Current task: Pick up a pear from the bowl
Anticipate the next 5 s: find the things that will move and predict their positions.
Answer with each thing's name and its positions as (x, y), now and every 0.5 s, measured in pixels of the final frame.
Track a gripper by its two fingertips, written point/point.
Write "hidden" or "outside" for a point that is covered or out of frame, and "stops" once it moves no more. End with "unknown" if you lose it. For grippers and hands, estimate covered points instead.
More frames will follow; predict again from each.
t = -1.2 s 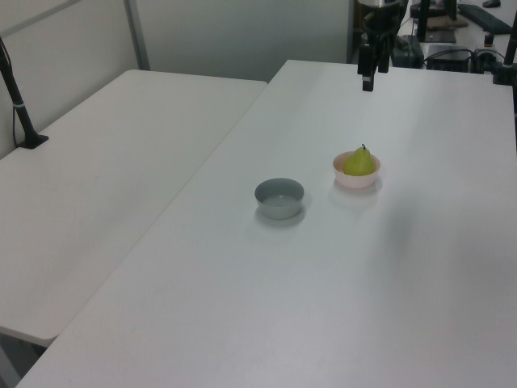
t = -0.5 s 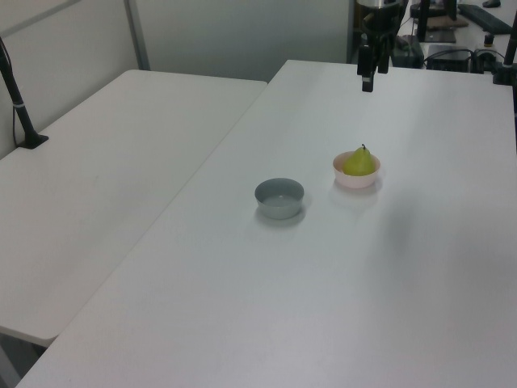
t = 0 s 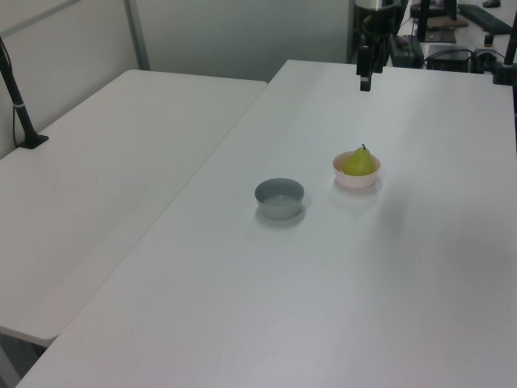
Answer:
green pear: (359, 164) (359, 164) (359, 164) (359, 164) (359, 164) (359, 164) (359, 163) (358, 149) (365, 119) (375, 88) (380, 91)
gripper: (377, 74)/(365, 91) (377, 96)/(373, 113) (370, 125)/(368, 143) (365, 140)/(363, 158) (361, 153)/(360, 170) (362, 156)/(361, 172) (360, 157)/(360, 172) (360, 146)/(359, 160) (361, 115)/(360, 128) (381, 81)/(377, 93) (386, 84)/(381, 96)

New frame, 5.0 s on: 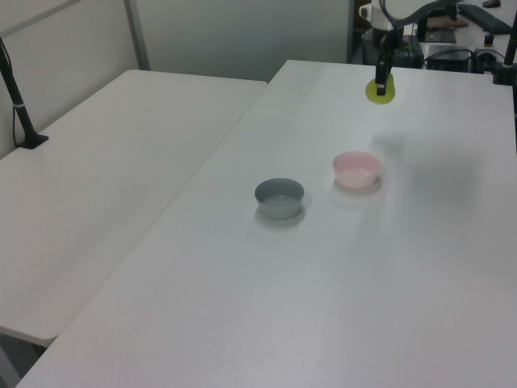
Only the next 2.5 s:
green pear: (380, 89) (378, 112) (377, 122) stops
gripper: (386, 83)/(381, 95) (383, 109)/(379, 121) (382, 114)/(378, 127) (379, 97)/(371, 113) (367, 80)/(356, 97) (375, 75)/(364, 93)

